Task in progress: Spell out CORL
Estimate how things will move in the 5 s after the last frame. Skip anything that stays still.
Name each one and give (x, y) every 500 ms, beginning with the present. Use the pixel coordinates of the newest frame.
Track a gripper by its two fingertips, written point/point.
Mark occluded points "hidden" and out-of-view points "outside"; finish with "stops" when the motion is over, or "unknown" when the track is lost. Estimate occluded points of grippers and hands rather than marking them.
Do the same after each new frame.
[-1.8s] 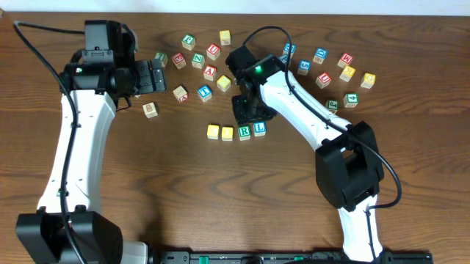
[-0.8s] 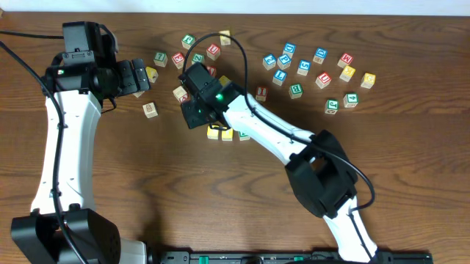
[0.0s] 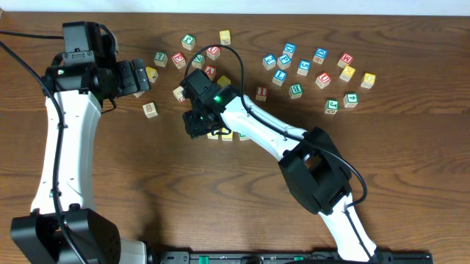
yellow C block: (213, 132) (217, 133) (227, 133) (231, 133) stops
yellow O block: (228, 133) (228, 133) (238, 133) (242, 133) stops
robot's right gripper: (189, 131)/(202, 126) (192, 134)/(206, 129) (201, 133)/(215, 129) (207, 127)/(222, 122) (239, 106)/(253, 104) (260, 112)/(262, 111) (263, 117)/(264, 117) (265, 121)/(266, 121) (262, 125)/(263, 125) (263, 115)/(265, 115) (284, 122)/(290, 121)

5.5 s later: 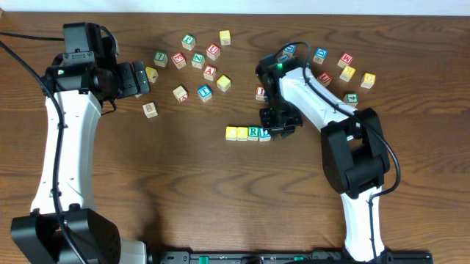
yellow C block: (231, 133) (222, 134) stops
yellow O block: (242, 133) (234, 133) stops
green R block: (253, 133) (244, 131) stops
blue L block: (264, 133) (255, 131) stops
robot's left gripper: (105, 87)/(143, 80) (105, 87)/(143, 80) (105, 87)/(143, 80) (134, 109)/(154, 103) (171, 123)/(183, 120) (188, 131)/(198, 129) (194, 132)/(203, 130) (203, 135)/(210, 134) (206, 136)/(208, 136) (210, 133)/(211, 133) (212, 132)/(213, 132)
robot's right gripper: (274, 138)/(280, 138) (262, 133)/(269, 132) (262, 134)/(269, 133) (263, 121)/(272, 120) (263, 125)/(272, 125) (261, 125)/(271, 124) stops

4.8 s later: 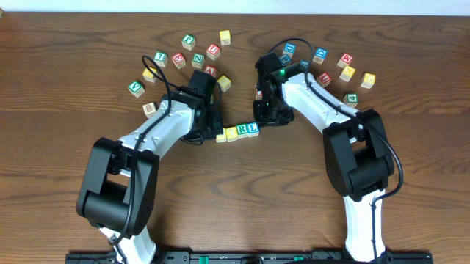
robot's left gripper: (212, 133)/(213, 133) (212, 131)/(214, 131) (212, 127)/(214, 127) (214, 127)/(215, 127) (211, 126)/(213, 126) (194, 126)/(195, 126) (165, 102)/(168, 101) (124, 97)/(137, 93) (112, 101)/(134, 93) (109, 102)/(137, 92) (105, 103)/(141, 91)
robot's right gripper: (258, 125)/(270, 125) (258, 125)/(270, 125) (259, 124)/(269, 124) (262, 124)/(272, 124) (266, 124)/(276, 125) (275, 115)/(287, 115) (276, 102)/(293, 103) (286, 92)/(308, 93) (297, 88)/(322, 91) (295, 87)/(324, 90) (292, 87)/(327, 90)

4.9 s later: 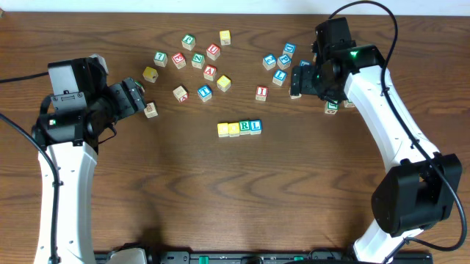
robot's right gripper: (293, 87)/(326, 90) (292, 86)/(327, 90) (292, 85)/(327, 88) (292, 84)/(326, 88) (292, 84)/(326, 87) (291, 82)/(326, 86) (294, 80)/(329, 83) (295, 73)/(330, 76) (296, 73)/(331, 76) (296, 68)/(331, 71) (318, 37)/(363, 34)

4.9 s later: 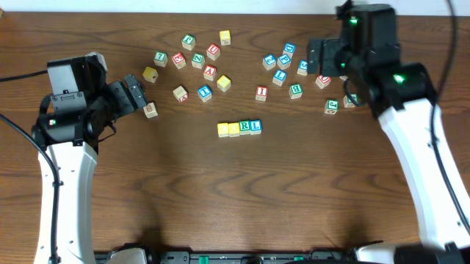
robot's left gripper: (104, 100)/(140, 88) (104, 100)/(140, 88) (104, 100)/(140, 88) (104, 100)/(140, 88) (104, 100)/(140, 88) (104, 100)/(140, 88) (104, 101)/(141, 88) (93, 95)/(132, 84) (100, 130)/(141, 123) (102, 152)/(142, 145) (99, 152)/(140, 147)
robot's right gripper: (312, 44)/(354, 42) (338, 74)/(383, 73) (348, 132)/(391, 133) (341, 143)/(382, 143) (335, 149)/(375, 148) stops

